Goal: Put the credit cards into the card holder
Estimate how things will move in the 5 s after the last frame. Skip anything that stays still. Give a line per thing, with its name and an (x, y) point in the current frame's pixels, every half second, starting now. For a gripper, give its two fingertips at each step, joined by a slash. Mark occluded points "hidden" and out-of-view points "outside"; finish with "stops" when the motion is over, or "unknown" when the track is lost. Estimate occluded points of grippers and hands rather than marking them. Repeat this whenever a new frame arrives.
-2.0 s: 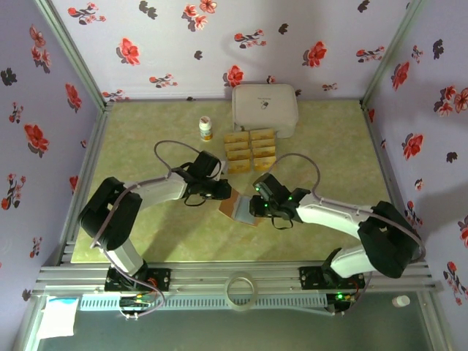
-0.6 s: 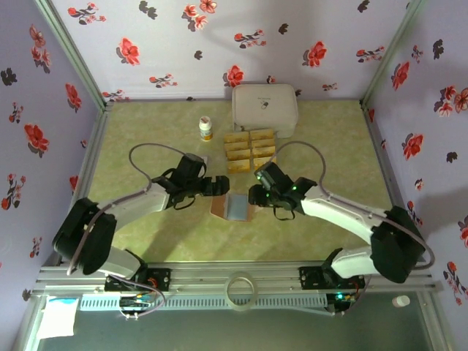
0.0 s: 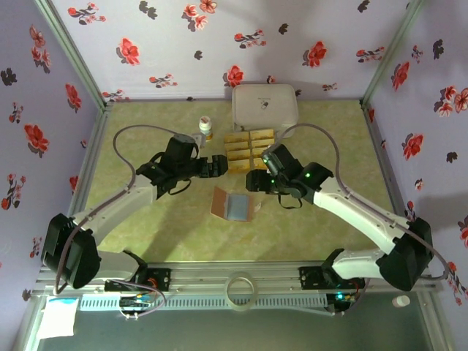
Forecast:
robot's left gripper: (202, 163)/(225, 162) (209, 176)/(230, 172) (231, 180)/(233, 179) (231, 191)/(232, 191) (219, 203)/(225, 202) (219, 198)/(226, 198) (219, 197)/(225, 197) (217, 202)/(223, 202) (215, 204)/(224, 204) stops
robot's right gripper: (251, 182)/(269, 184) (247, 197)/(258, 199) (245, 198)/(247, 199) (244, 199)/(245, 200) (243, 199)/(244, 199) (242, 196)/(243, 196) (239, 192)/(244, 193) (239, 195)/(244, 197) (236, 196)/(243, 197) (233, 194)/(240, 196) (231, 193)/(238, 196)

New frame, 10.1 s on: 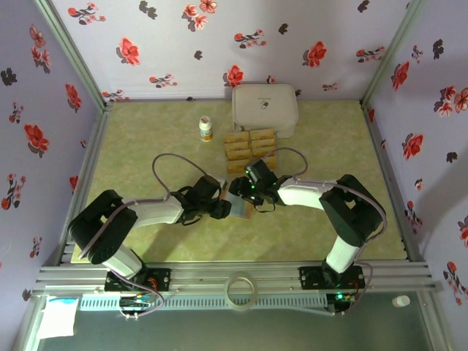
robot's left gripper: (217, 204)/(228, 207) (217, 204)/(228, 207) (208, 195)/(230, 203) (192, 182)/(216, 186) (185, 183)/(210, 185) (186, 190)/(211, 192) (188, 193)/(213, 195) (190, 188)/(215, 190) (188, 183)/(213, 183) stops
robot's right gripper: (233, 190)/(244, 196) (229, 189)/(240, 194) (224, 187)/(235, 193) (208, 186)/(220, 192) (211, 180)/(223, 186) (245, 192)/(259, 195) (256, 197)/(269, 200) (265, 157)/(280, 161) (264, 145)/(278, 149) (265, 145)/(279, 150) (261, 148)/(273, 154)

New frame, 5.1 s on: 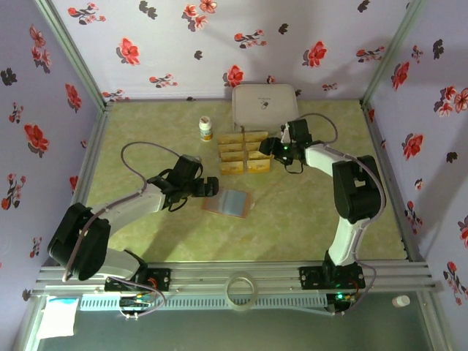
gold credit card: (259, 155) (251, 162) (251, 162) (251, 162) (251, 162) (250, 162) (249, 162) stops
robot's left gripper: (189, 184)/(213, 184) (189, 185)/(213, 184) (181, 181)/(206, 178) (178, 183)/(202, 180) stops
robot's right gripper: (260, 150)/(272, 156) (258, 153)/(270, 156) (252, 156)/(258, 154) (253, 157)/(257, 154) (251, 159)/(256, 156) (251, 159)/(252, 158) (248, 161)/(253, 157) (248, 161)/(252, 157) (250, 160)/(251, 159) (251, 162)/(252, 162) (247, 155)/(247, 155)

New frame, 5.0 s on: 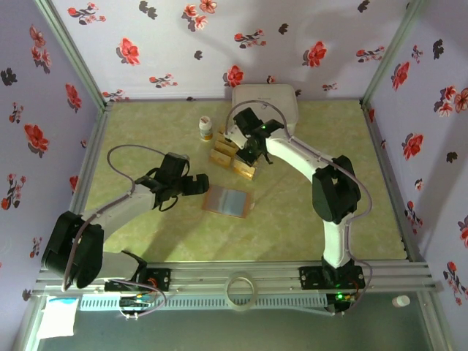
gold credit card: (246, 159) (248, 163) (250, 167) (252, 177) (255, 182) (254, 181) (250, 183) (245, 187) (241, 190) (239, 191) (238, 194)
robot's left gripper: (180, 185)/(204, 182) (180, 186)/(204, 183) (190, 192)/(213, 191) (202, 197)/(224, 196) (210, 206)/(233, 206) (179, 188)/(205, 184) (177, 184)/(203, 183) (193, 190)/(209, 191) (198, 195)/(215, 197) (198, 193)/(217, 196) (195, 195)/(214, 199)
robot's right gripper: (247, 155)/(247, 155) (244, 152)/(244, 152) (253, 165)/(253, 165) (256, 177)/(256, 177) (261, 182)/(261, 182) (260, 182)/(260, 182) (262, 183)/(262, 183) (250, 190)/(250, 190) (246, 189)/(246, 189) (244, 193)/(244, 193) (243, 196)/(243, 196)

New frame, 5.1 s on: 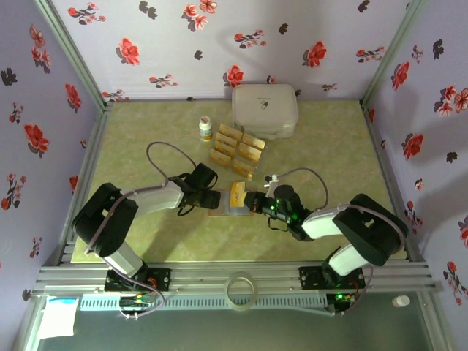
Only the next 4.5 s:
gold credit card: (238, 195) (237, 195) (235, 196) (235, 196) (235, 198) (235, 199) (235, 200) stops
robot's right gripper: (243, 196)/(243, 196) (242, 197)/(242, 197) (240, 197)/(240, 197) (240, 198)/(240, 198) (240, 200)/(240, 200) (240, 201)/(240, 201) (240, 202)/(240, 202) (240, 204)/(240, 204) (239, 204)/(239, 204) (235, 202)/(237, 204)

